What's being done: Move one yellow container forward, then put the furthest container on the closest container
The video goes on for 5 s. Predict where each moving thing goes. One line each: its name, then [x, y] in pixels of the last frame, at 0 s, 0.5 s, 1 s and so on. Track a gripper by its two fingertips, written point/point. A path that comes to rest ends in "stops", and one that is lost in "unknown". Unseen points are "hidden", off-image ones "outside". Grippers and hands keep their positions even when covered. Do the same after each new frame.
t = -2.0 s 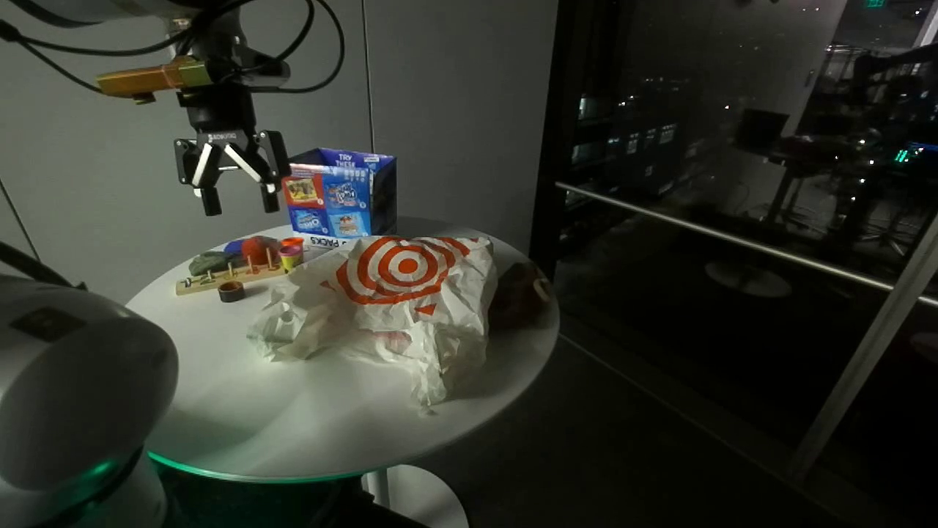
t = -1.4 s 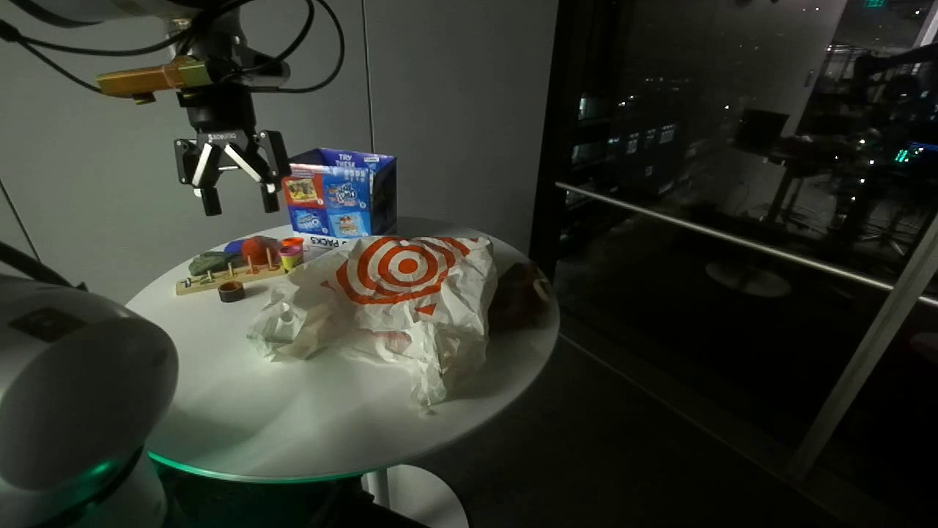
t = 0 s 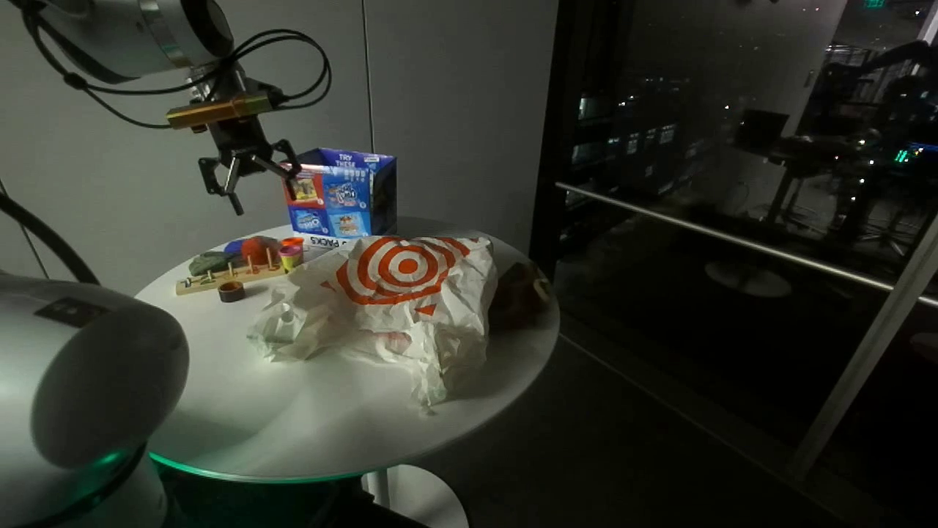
yellow tub with pink lid: [292, 258] [292, 258] [292, 258] [292, 258] [294, 258] [298, 259] [299, 260] [300, 258] [304, 253] [297, 251] [259, 264]
gripper: [295, 200]/[246, 214] [301, 215]/[257, 227] [311, 231]/[271, 242] [314, 236]/[281, 247] [320, 243]/[289, 255] [318, 244]/[286, 253] [312, 256]/[278, 263] [316, 264]/[294, 269] [314, 265]/[298, 269] [322, 258]/[305, 262] [264, 277]/[243, 281]

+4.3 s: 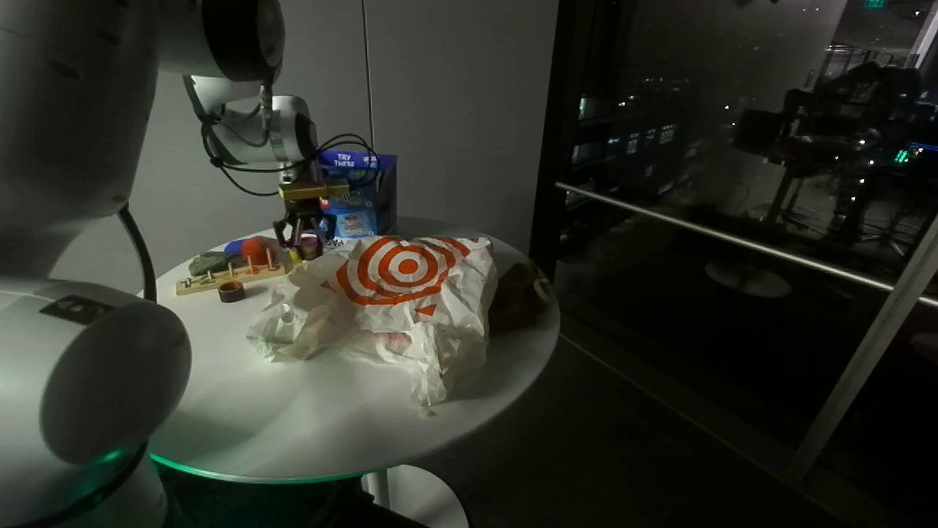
yellow tub with pink lid: [309, 246] [274, 260] [229, 273] [230, 282] [238, 287] [240, 294] stops
gripper: [322, 258]/[305, 262] [293, 274]/[273, 277] [238, 283]/[215, 287] [246, 293]/[223, 298] [254, 288]/[225, 294] [265, 280]/[215, 288] [270, 259]/[222, 272] [272, 260]/[226, 273] [295, 229]/[256, 241] [309, 229]/[272, 235] [317, 230]/[282, 236]

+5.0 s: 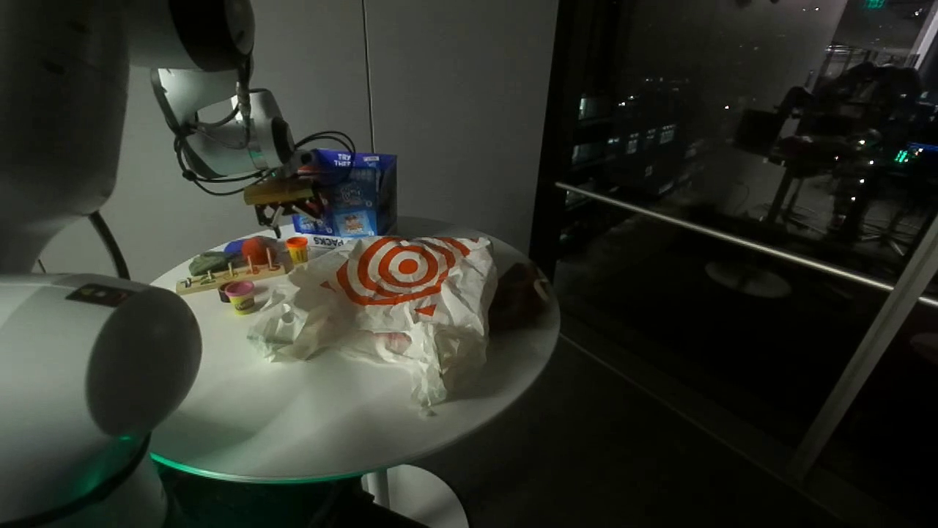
yellow tub with orange lid: [298, 249] [298, 249] [299, 248] [300, 247] [287, 236] [267, 238] [246, 253] [236, 265] [233, 272] stops
gripper: [317, 230]/[282, 236] [319, 238]/[285, 243] [321, 246]/[294, 250] [314, 247]/[295, 250] [304, 224]/[285, 226] [282, 239]/[260, 240] [262, 253]/[237, 256] [252, 267]/[226, 269] [249, 275]/[223, 277] [252, 275]/[221, 278] [263, 264]/[213, 270]

